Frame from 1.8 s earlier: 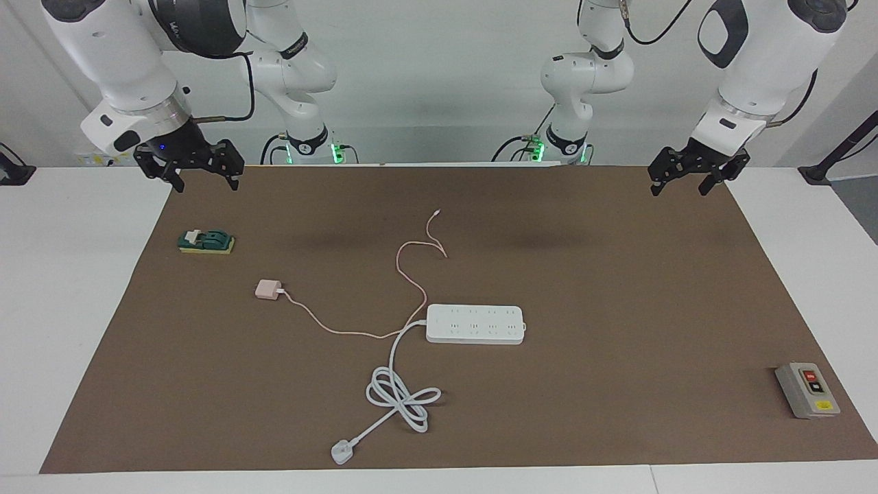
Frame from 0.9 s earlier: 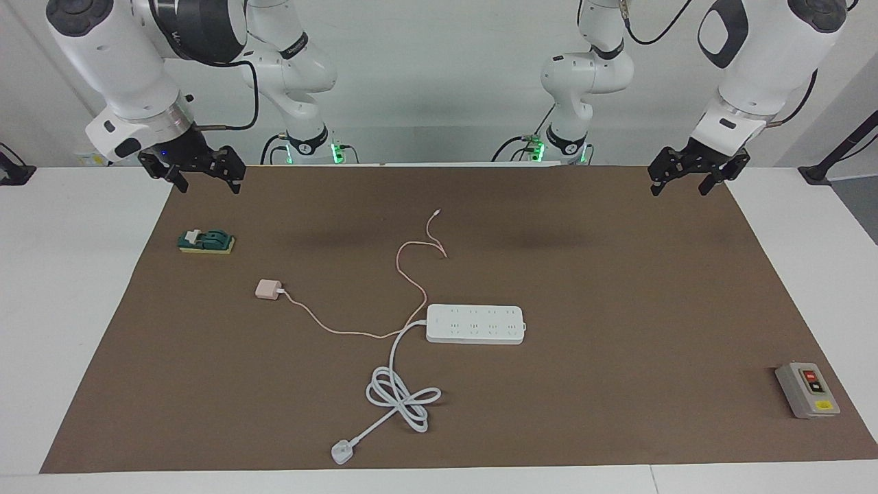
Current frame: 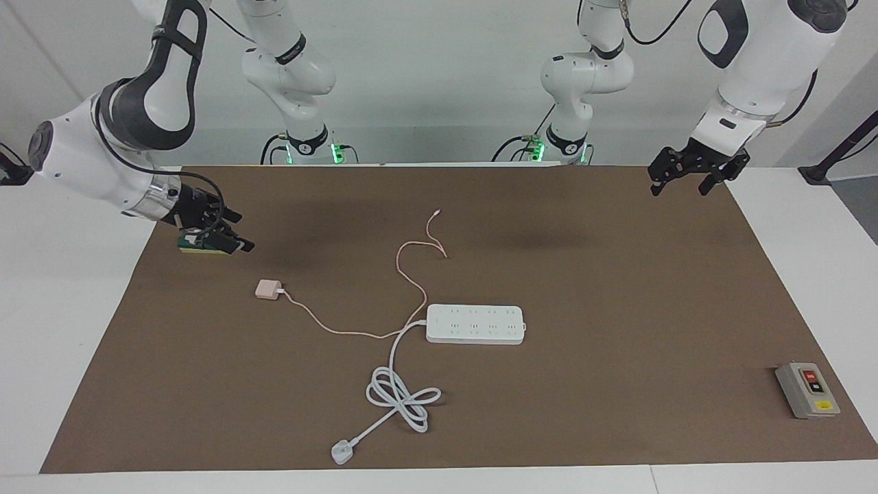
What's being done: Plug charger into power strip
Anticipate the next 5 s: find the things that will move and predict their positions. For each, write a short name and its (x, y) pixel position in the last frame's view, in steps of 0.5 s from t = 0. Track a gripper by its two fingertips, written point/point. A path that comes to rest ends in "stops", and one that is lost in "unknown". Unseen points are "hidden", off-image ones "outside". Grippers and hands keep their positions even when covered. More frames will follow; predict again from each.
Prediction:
pink charger with cable: (269, 290) (269, 290) (269, 290) (269, 290) (270, 287) (272, 284) (279, 285) (317, 269) (384, 255) (453, 243) (478, 239)
robot's left gripper: (657, 192)/(702, 190) (657, 192)/(702, 190) (657, 192)/(702, 190) (657, 192)/(701, 190) (635, 193)/(675, 196) (600, 199)/(627, 212) (567, 206)/(579, 227) (546, 195)/(546, 219) (516, 195)/(509, 221) (501, 201)/(495, 228) (501, 212)/(496, 238)
robot's right gripper: (244, 224)/(253, 252) (260, 247)/(259, 279) (273, 262)/(271, 294) (267, 269)/(264, 299) (271, 273)/(267, 302) (275, 280)/(273, 296) (282, 281)/(280, 297) (316, 264)/(316, 282) (382, 251)/(384, 270) (450, 238)/(453, 256) (477, 234)/(478, 253)

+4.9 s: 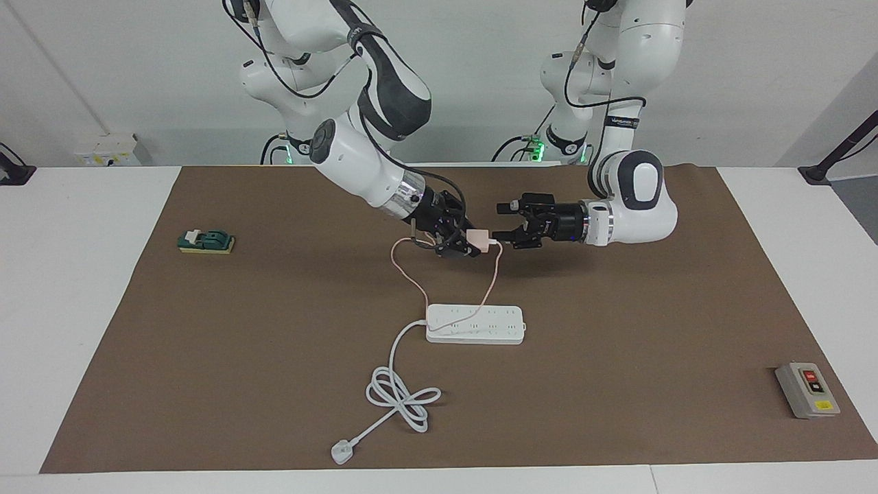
pink charger with cable: (477, 239) (483, 239) (484, 239) (486, 237) (486, 237) (486, 237) (491, 239) (518, 247) (556, 251) (606, 248) (632, 245)
robot's left gripper: (500, 211)/(496, 237) (502, 217)/(498, 242) (502, 226)/(499, 252) (498, 230)/(495, 254) (494, 230)/(491, 252) (487, 236)/(486, 244) (492, 237)/(491, 246) (531, 250)/(531, 257) (571, 252)/(576, 257) (607, 243)/(615, 246) (634, 248)/(643, 246)
robot's right gripper: (475, 235)/(476, 253) (481, 234)/(482, 253) (482, 234)/(484, 252) (483, 233)/(485, 251) (483, 233)/(485, 251) (483, 232)/(485, 250) (477, 225)/(480, 258) (432, 235)/(431, 271) (386, 227)/(398, 255) (322, 222)/(356, 232) (252, 214)/(298, 211)

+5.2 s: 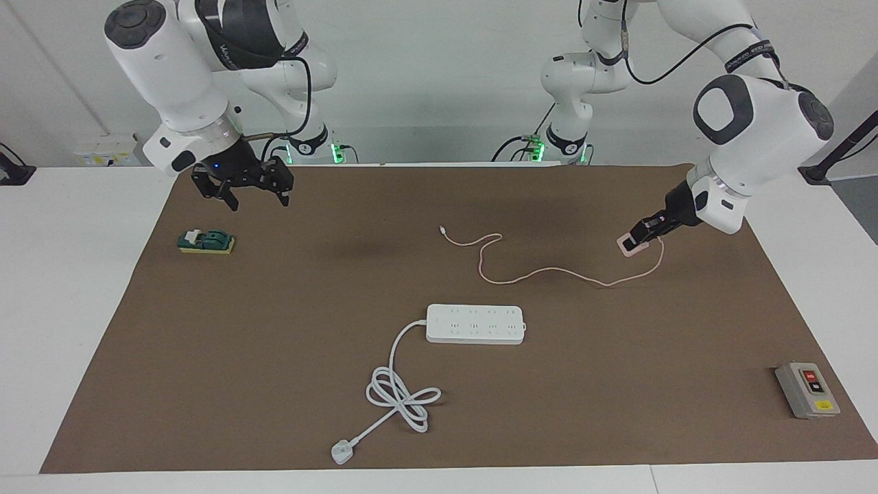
pink charger with cable: (632, 244) (613, 244) (604, 261) (530, 275) (521, 301) (522, 305) (514, 305) stops
robot's left gripper: (628, 246)/(637, 243) (611, 251)/(618, 244) (600, 270)/(599, 258) (531, 281)/(529, 269) (530, 308)/(527, 296) (526, 312)/(523, 300) (520, 313)/(518, 301) stops
robot's right gripper: (236, 205)/(283, 201) (200, 190)/(250, 186) (190, 181)/(241, 177) stops

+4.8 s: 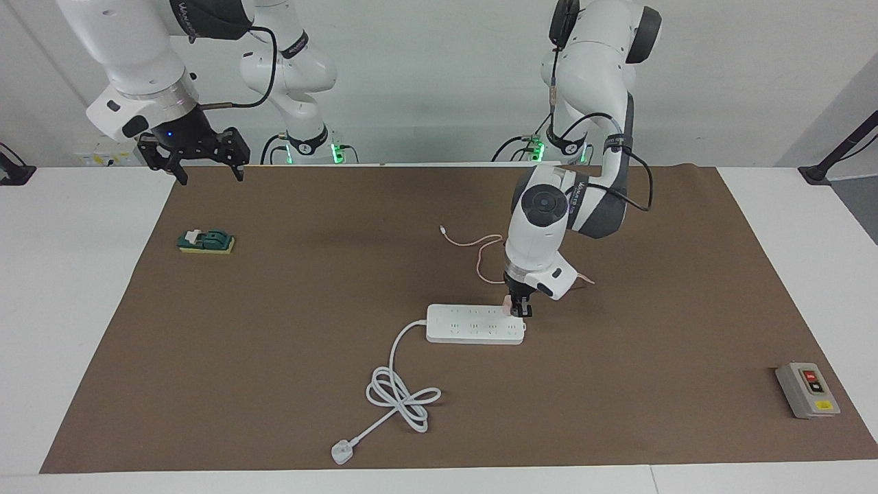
robot's left gripper: (517, 312)/(515, 300) (516, 313)/(514, 302) (516, 313)/(514, 301) (515, 314)/(513, 302) (515, 314)/(513, 302) (517, 323)/(514, 300) (541, 303)/(539, 275) (600, 284)/(605, 257) (672, 275)/(682, 252) (704, 258)/(724, 242) (702, 236)/(736, 223)

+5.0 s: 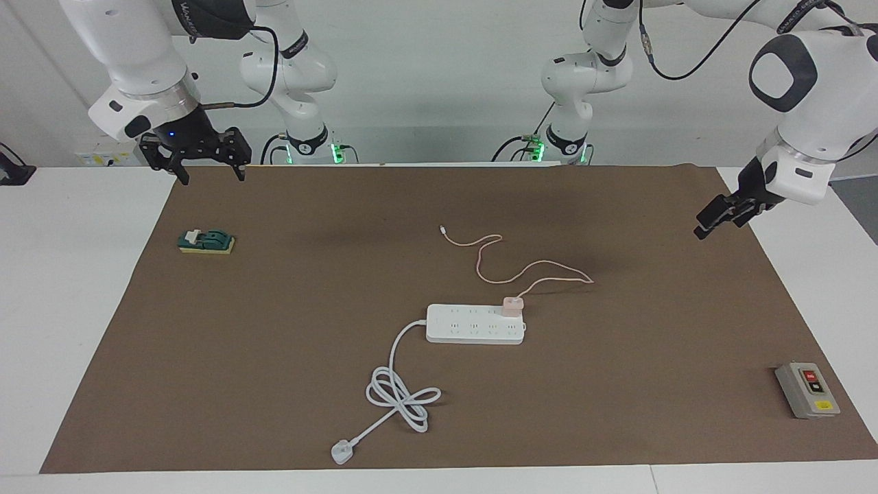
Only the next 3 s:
robot's left gripper: (702, 235)/(737, 223) (714, 217)/(756, 213) (711, 194)/(754, 188) (684, 183)/(726, 176) (665, 182)/(709, 177) (656, 183)/(699, 180) (656, 183)/(699, 180)

